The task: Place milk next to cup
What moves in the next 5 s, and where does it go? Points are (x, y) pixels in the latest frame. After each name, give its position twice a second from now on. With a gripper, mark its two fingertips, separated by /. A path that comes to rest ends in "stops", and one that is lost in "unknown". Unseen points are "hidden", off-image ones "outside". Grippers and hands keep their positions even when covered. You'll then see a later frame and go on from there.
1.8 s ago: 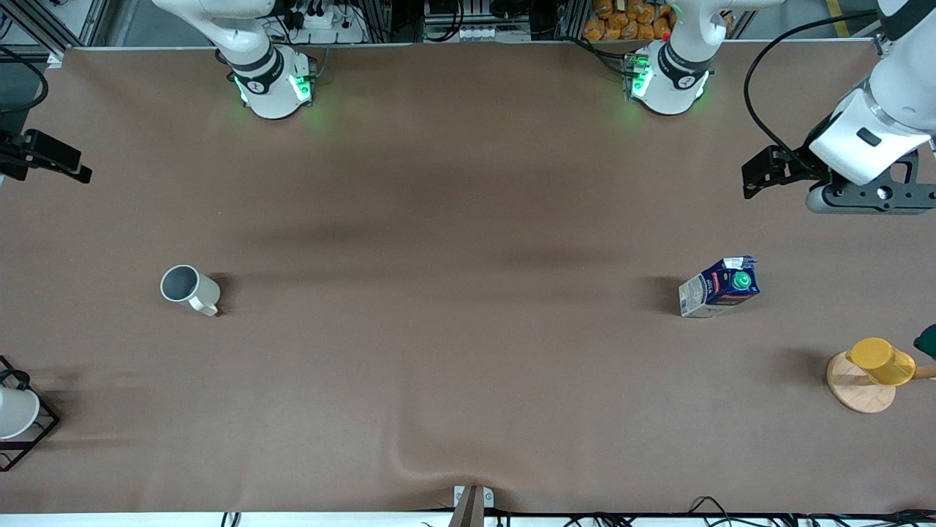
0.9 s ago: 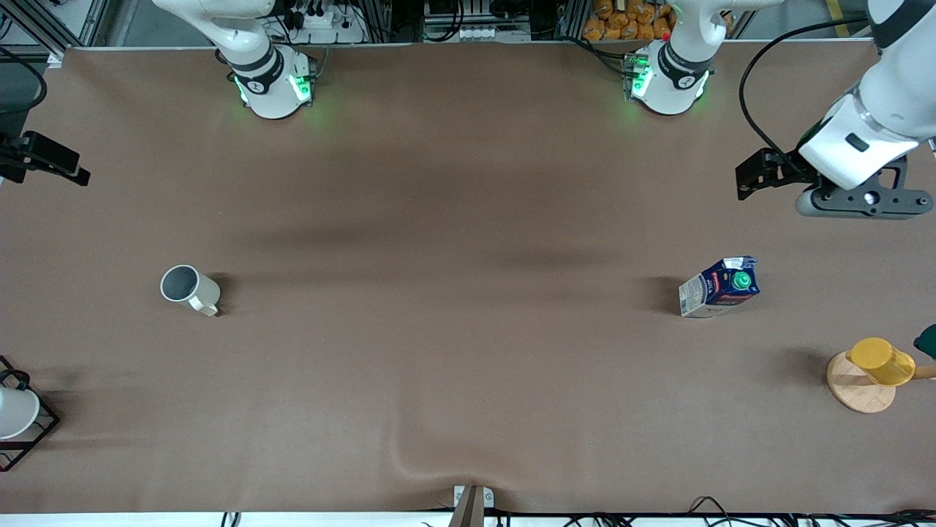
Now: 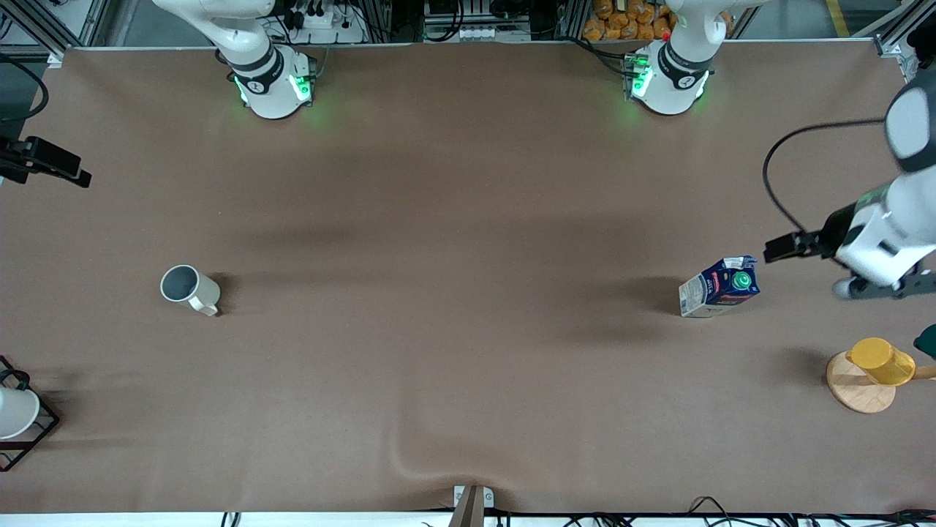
grey mug: (190, 290) (190, 290) (190, 290) (190, 290) (191, 290) (191, 290) (193, 290) (191, 290) (225, 295) (295, 304) (349, 299)
blue and white milk carton: (720, 287) (720, 287) (721, 287) (722, 287) (708, 285) (692, 283) (694, 278) (698, 277) (703, 276) (706, 275) (694, 268)
robot's left gripper: (767, 259)/(818, 254) (729, 275)/(775, 271) (721, 276)/(765, 273) (723, 275)/(751, 274) (737, 279)/(755, 277) (700, 267)/(719, 264) (701, 261)/(720, 259) (704, 261)/(723, 258) (707, 259)/(726, 257) (712, 260)/(731, 257) (715, 260)/(734, 257)
robot's right gripper: (28, 178)/(86, 181) (69, 235)/(125, 237) (94, 272)/(140, 277) (102, 284)/(146, 291) (92, 296)/(135, 291) (140, 291)/(177, 283) (165, 288)/(196, 283) (178, 291)/(182, 291) (175, 289)/(176, 289) (279, 298)/(281, 299) (392, 292)/(394, 292)

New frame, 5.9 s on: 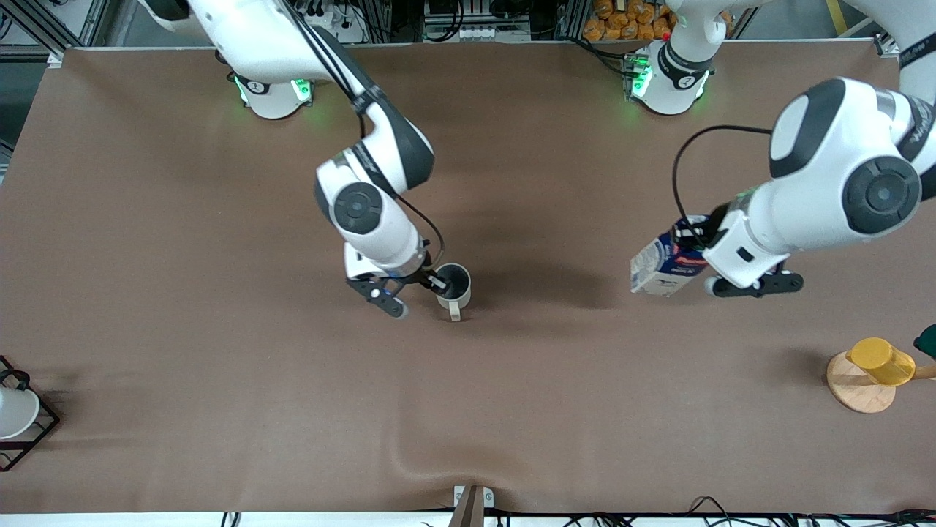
blue and white milk carton: (671, 256) (583, 241) (495, 226) (464, 233) (458, 246) (451, 250) (444, 249) stops
robot's left gripper: (676, 239)/(696, 238) (565, 192)/(585, 189) (485, 196)/(503, 196) (462, 207)/(480, 207) (459, 228)/(475, 227) (446, 233)/(463, 231) (437, 234)/(464, 231) (432, 232)/(476, 226) (556, 245)/(606, 227) (665, 238)/(721, 226) (742, 214)/(806, 212)
robot's right gripper: (421, 277)/(439, 289) (272, 268)/(312, 292) (135, 247)/(180, 257) (72, 215)/(125, 219) (10, 210)/(72, 206) (4, 198)/(65, 195) (4, 196)/(64, 193) (3, 199)/(64, 195) (35, 204)/(94, 197) stops

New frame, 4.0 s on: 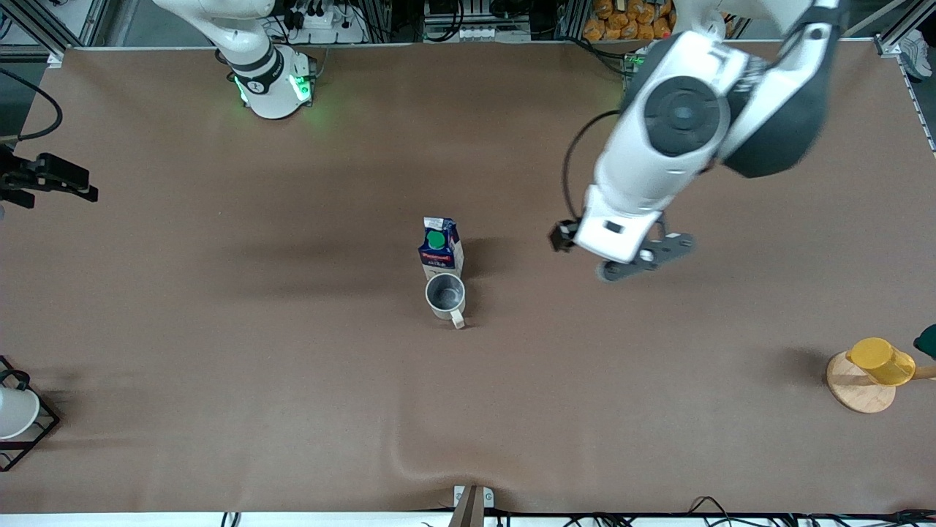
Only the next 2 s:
robot's left gripper: (565, 247)/(615, 229) (675, 236)/(733, 225) (744, 213)/(808, 212) (784, 214)/(843, 214) (783, 221)/(843, 223)
robot's right gripper: (35, 202)/(94, 196) (35, 201)/(94, 193) (33, 203)/(92, 196) (39, 186)/(99, 185) (39, 181)/(98, 181)

